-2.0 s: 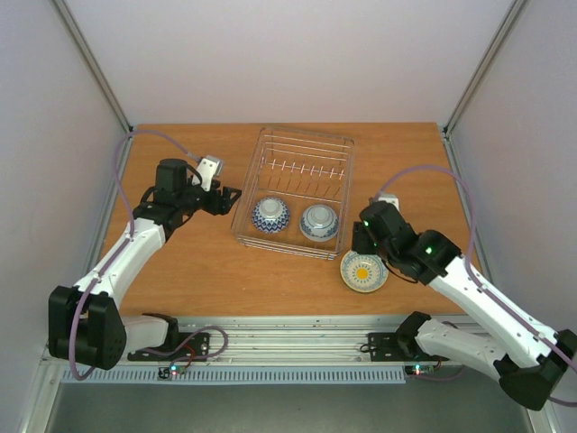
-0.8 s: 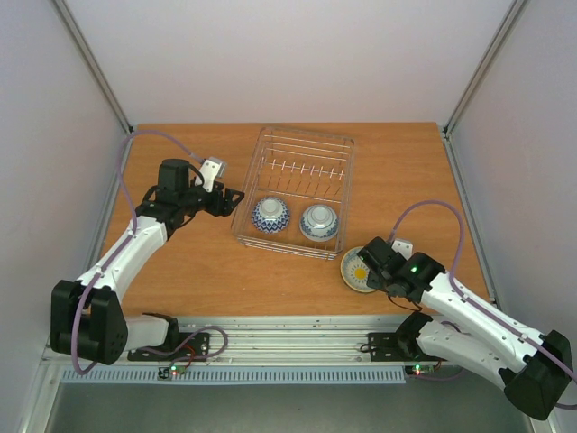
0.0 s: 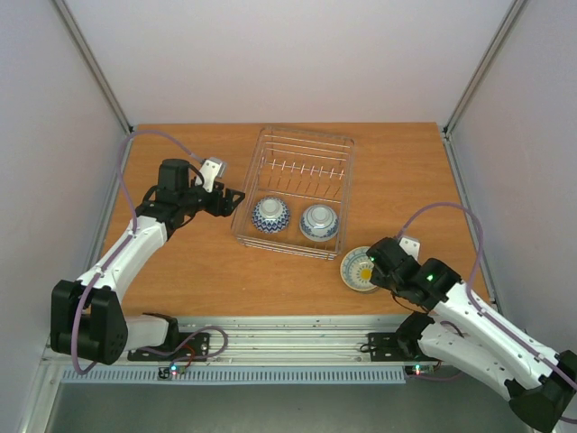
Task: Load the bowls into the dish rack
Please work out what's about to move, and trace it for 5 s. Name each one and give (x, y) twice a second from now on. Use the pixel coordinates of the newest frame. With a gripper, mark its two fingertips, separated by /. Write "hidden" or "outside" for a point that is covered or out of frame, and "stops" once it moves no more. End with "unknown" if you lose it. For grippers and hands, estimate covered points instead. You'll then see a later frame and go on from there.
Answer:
yellow bowl with sun pattern: (363, 269) (363, 244) (332, 219) (287, 205) (276, 210) (275, 213) (273, 223) (273, 225) (273, 224) (285, 207) hidden
robot's left gripper: (223, 184)/(243, 194) (235, 188)/(252, 200) (258, 204)/(269, 217) (259, 205)/(269, 218) (262, 210)/(265, 214) (263, 211)/(264, 212) (265, 215)/(265, 215) (265, 216)/(265, 217) (264, 216)/(264, 216) (251, 198)/(260, 210) (223, 179)/(241, 192)
robot's right gripper: (375, 261)/(375, 261) (381, 237)/(381, 237) (343, 200)/(343, 200) (295, 189)/(295, 189) (284, 192)/(284, 192) (283, 200)/(284, 199) (275, 223)/(297, 199) (270, 245)/(286, 218) (270, 238)/(279, 223) (274, 224)/(288, 204) (284, 194)/(302, 178)

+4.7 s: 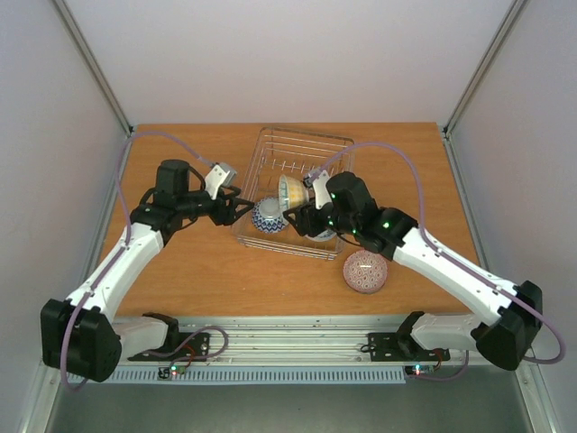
yellow bowl with sun pattern: (294, 196) hidden hidden hidden hidden hidden hidden (325, 177) stops
dotted bowl with red patterned interior: (365, 272) (365, 272) (365, 272) (365, 272) (365, 272) (365, 272) (365, 272) (365, 272) (360, 264) (349, 248) (338, 232)
robot's left gripper: (240, 189)/(252, 203) (220, 178)/(239, 190) (219, 178)/(238, 190) (221, 179)/(240, 191) (223, 180)/(241, 192) (224, 180)/(242, 192) (225, 181)/(242, 193) (226, 182)/(243, 194) (227, 183)/(244, 194) (227, 183)/(244, 194) (232, 186)/(247, 197)
robot's right gripper: (280, 211)/(295, 192) (286, 185)/(305, 169) (302, 176)/(320, 162) (310, 176)/(328, 163) (306, 178)/(322, 165) (304, 183)/(329, 164) (337, 201)/(366, 192) (370, 245)/(388, 244) (374, 262)/(379, 262) (377, 260)/(378, 260) (371, 232)/(371, 232)

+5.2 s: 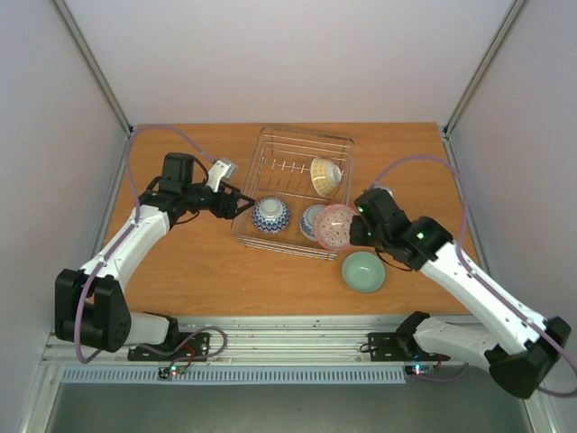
dotted bowl with red patterned interior: (335, 227) (280, 216) (263, 218) (262, 222) (260, 223) (264, 216) (274, 205) (293, 179) (294, 162) stops
robot's left gripper: (240, 190)/(254, 202) (253, 203)/(262, 216) (255, 208)/(258, 211) (257, 211)/(257, 212) (258, 212)/(259, 213) (257, 211)/(257, 212) (254, 207)/(254, 209) (229, 185)/(245, 197) stops
robot's right gripper: (350, 216)/(350, 216) (292, 199)/(292, 199) (274, 201)/(274, 201) (265, 206)/(284, 190) (260, 227)/(285, 205) (251, 234)/(265, 219) (253, 230)/(267, 217) (270, 189)/(290, 177) (275, 172)/(291, 157) (280, 170)/(294, 156) (276, 169)/(289, 155)

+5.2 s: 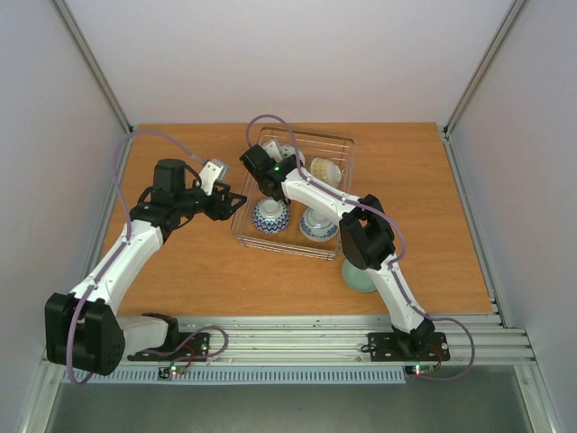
robot's right gripper: (276, 169)/(289, 155) (275, 181)/(296, 160) (274, 166)/(301, 146) (263, 158)/(287, 135) (272, 154)/(284, 127) (270, 140)/(288, 117) (265, 148)/(284, 131) (267, 138)/(275, 132) (270, 136)/(270, 136) (272, 141)/(284, 128) (287, 147)/(292, 127)

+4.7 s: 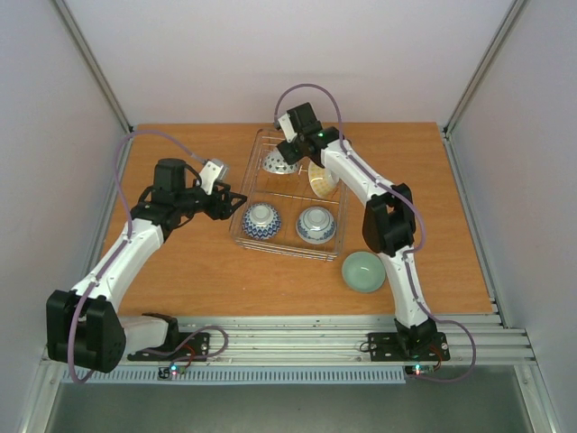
robot's right gripper: (276, 142)/(287, 127) (282, 151)/(285, 131) (268, 168)/(265, 149) (265, 155)/(262, 136) (268, 155)/(266, 132) (272, 151)/(272, 131) (272, 151)/(273, 130) (272, 150)/(274, 130) (271, 149)/(273, 129) (260, 144)/(262, 123) (260, 148)/(266, 128)

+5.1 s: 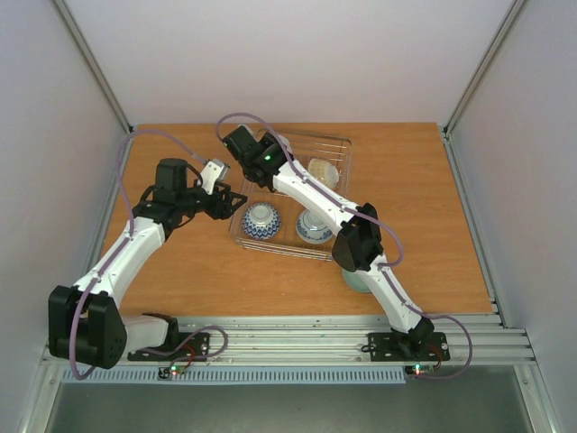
yellow bowl with sun pattern: (323, 178) (325, 177) (329, 176) (334, 176) stops
dotted bowl with red patterned interior: (277, 152) (283, 165) (288, 169) (294, 173) (297, 168) (300, 161) (298, 164) (297, 167) stops
wire dish rack: (292, 194) (293, 193) (298, 192) (303, 190) stops
blue zigzag bowl: (261, 221) (262, 220) (267, 219) (271, 218) stops
blue and white floral bowl: (316, 225) (316, 225) (320, 224) (325, 222) stops
robot's right gripper: (255, 150)/(264, 131) (262, 163)/(273, 147) (262, 168)/(277, 155) (270, 171)/(285, 160) (277, 165)/(292, 155) (280, 152)/(296, 141) (277, 159)/(292, 148) (272, 166)/(293, 149) (271, 171)/(296, 151) (354, 235)/(380, 232) (377, 268)/(397, 271)

